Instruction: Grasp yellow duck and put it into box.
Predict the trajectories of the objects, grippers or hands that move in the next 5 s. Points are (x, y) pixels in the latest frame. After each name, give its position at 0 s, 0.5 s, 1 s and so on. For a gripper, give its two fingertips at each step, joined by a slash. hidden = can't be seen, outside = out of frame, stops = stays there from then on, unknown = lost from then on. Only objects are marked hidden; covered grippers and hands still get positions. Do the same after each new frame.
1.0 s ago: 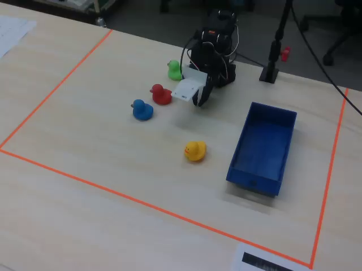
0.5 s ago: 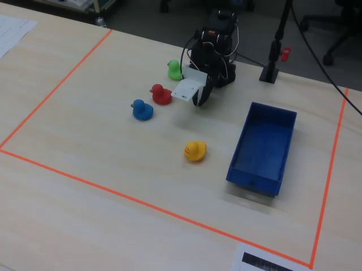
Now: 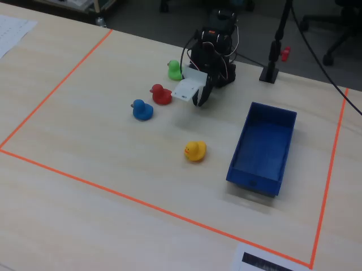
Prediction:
yellow rubber duck: (195, 151) (195, 151) (195, 151) (195, 151) (195, 151) (195, 151) (191, 149) (213, 142) (244, 133) (266, 128) (258, 143)
black robot gripper: (196, 105)/(200, 106) (196, 105)/(200, 106) (194, 103)/(199, 104) (198, 102)/(218, 105) (188, 126)/(216, 134) (182, 142)/(208, 153) (183, 146)/(194, 154) (207, 140)/(215, 147) (237, 132)/(246, 138) (258, 123)/(269, 129) (241, 114)/(263, 119)

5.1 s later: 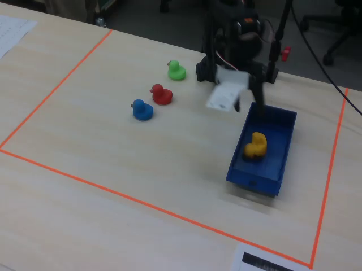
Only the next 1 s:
black robot gripper: (238, 112)/(262, 117) (213, 108)/(225, 111) (193, 104)/(196, 106)

